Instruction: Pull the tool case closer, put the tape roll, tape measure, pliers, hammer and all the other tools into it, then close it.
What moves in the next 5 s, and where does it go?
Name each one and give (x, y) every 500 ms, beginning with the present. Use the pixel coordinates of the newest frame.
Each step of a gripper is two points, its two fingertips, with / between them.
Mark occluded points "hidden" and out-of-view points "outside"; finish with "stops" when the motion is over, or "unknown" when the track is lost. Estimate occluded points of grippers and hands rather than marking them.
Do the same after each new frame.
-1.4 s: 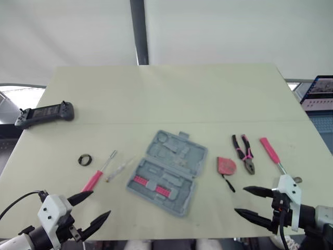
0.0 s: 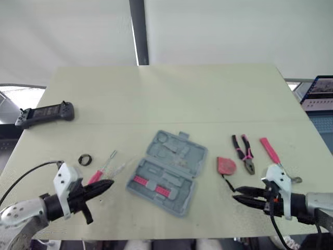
grey tool case: (168, 172) (165, 172) (163, 172) (162, 172) (164, 173) (166, 175) (170, 181) (175, 189) (178, 195) (180, 201) (182, 206)
left gripper: (113, 180)/(114, 182) (121, 171)/(123, 172) (129, 161)/(131, 163) (135, 157)/(137, 159) (140, 158)/(141, 159) (142, 161)/(143, 162) (145, 169)/(146, 171) (148, 180)/(149, 181) (149, 188)/(150, 189) (150, 194)/(151, 196) (151, 200)/(152, 202)
right gripper: (235, 190)/(232, 196) (222, 185)/(220, 189) (209, 180)/(208, 182) (200, 179)/(200, 181) (195, 179)/(194, 180) (193, 177)/(193, 178) (197, 180)/(196, 181) (201, 186)/(201, 188) (204, 192)/(204, 193) (206, 196)/(205, 197) (208, 200)/(207, 202)

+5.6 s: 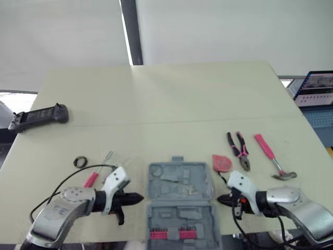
left gripper: (143, 197)/(144, 198) (117, 198)/(118, 200) (102, 210)/(103, 212) (98, 205)/(105, 217) (97, 200)/(109, 219) (96, 198)/(109, 220) (72, 167)/(73, 190) (60, 166)/(58, 193) (70, 158)/(70, 182) (75, 158)/(75, 180) (77, 162)/(76, 176)
right gripper: (217, 198)/(216, 200) (236, 190)/(236, 192) (248, 209)/(248, 210) (245, 200)/(243, 215) (239, 189)/(236, 219) (239, 172)/(231, 202) (238, 178)/(233, 208) (239, 180)/(234, 210) (241, 181)/(235, 211) (244, 182)/(237, 211) (246, 181)/(239, 211)

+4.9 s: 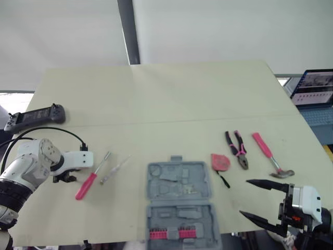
black tape roll: hidden hidden (95, 161) (140, 165) (153, 168) (154, 169) (151, 170) (152, 171) stops
left gripper: (78, 160)/(76, 177) (73, 168)/(73, 171) (97, 165)/(97, 168) (142, 168)/(142, 171) (155, 170)/(154, 173) (157, 170)/(156, 174) (155, 172)/(153, 176) (154, 164)/(156, 177) (155, 165)/(159, 175) stops
right gripper: (246, 181)/(239, 210) (247, 183)/(240, 213) (248, 178)/(241, 208) (248, 178)/(242, 209) (248, 180)/(242, 210) (249, 187)/(243, 218) (250, 189)/(243, 219) (250, 188)/(243, 219) (250, 185)/(243, 215) (252, 185)/(245, 215) (253, 186)/(246, 215)

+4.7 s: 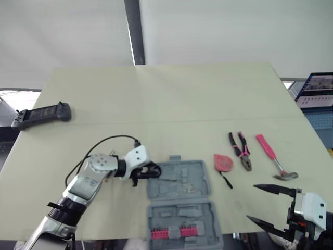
left gripper: (157, 165)/(159, 174) (156, 165)/(158, 175) (156, 166)/(158, 175) (155, 165)/(157, 174) (155, 165)/(157, 173) (155, 165)/(158, 172) (161, 165)/(163, 172) (160, 164)/(162, 172) (161, 164)/(163, 172) (157, 166)/(160, 175) (136, 175)/(145, 188)

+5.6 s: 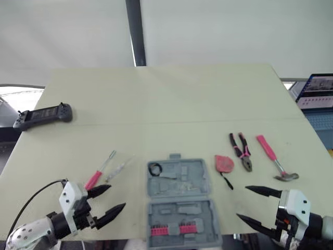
pink tape measure: (224, 165) (224, 165) (224, 165) (221, 164) (221, 164) (221, 164) (221, 164) (220, 163) (219, 166) (220, 180) (221, 191)
left gripper: (111, 185)/(126, 203) (95, 213)/(112, 235) (100, 213)/(117, 235) (129, 179)/(138, 210) (129, 181)/(138, 210) (130, 182)/(139, 210) (131, 180)/(141, 209) (130, 179)/(141, 206) (130, 180)/(140, 208) (132, 184)/(141, 215) (134, 189)/(141, 221)
right gripper: (245, 187)/(236, 214) (251, 197)/(242, 222) (251, 197)/(243, 223) (265, 178)/(244, 191) (250, 179)/(229, 189) (236, 179)/(215, 185) (228, 173)/(208, 178) (223, 172)/(210, 175) (222, 177)/(218, 179) (224, 193)/(221, 195) (225, 205)/(222, 207)

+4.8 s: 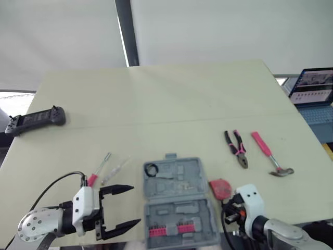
pink tape measure: (221, 190) (221, 192) (221, 192) (221, 192) (221, 192) (221, 192) (221, 192) (221, 192) (222, 191) (220, 184) (217, 173)
left gripper: (134, 187)/(141, 219) (134, 191)/(140, 224) (135, 193)/(141, 227) (136, 194)/(141, 229) (135, 196)/(140, 233) (133, 200)/(139, 237) (131, 204)/(138, 241) (131, 203)/(138, 240) (133, 198)/(140, 235) (130, 190)/(139, 222) (125, 180)/(135, 209)
right gripper: (225, 205)/(222, 206) (225, 206)/(222, 207) (237, 197)/(219, 207) (242, 182)/(238, 203) (238, 176)/(242, 202) (228, 177)/(235, 202) (219, 179)/(228, 202) (215, 179)/(225, 202) (215, 180)/(223, 202) (214, 173)/(221, 194) (212, 163)/(218, 183)

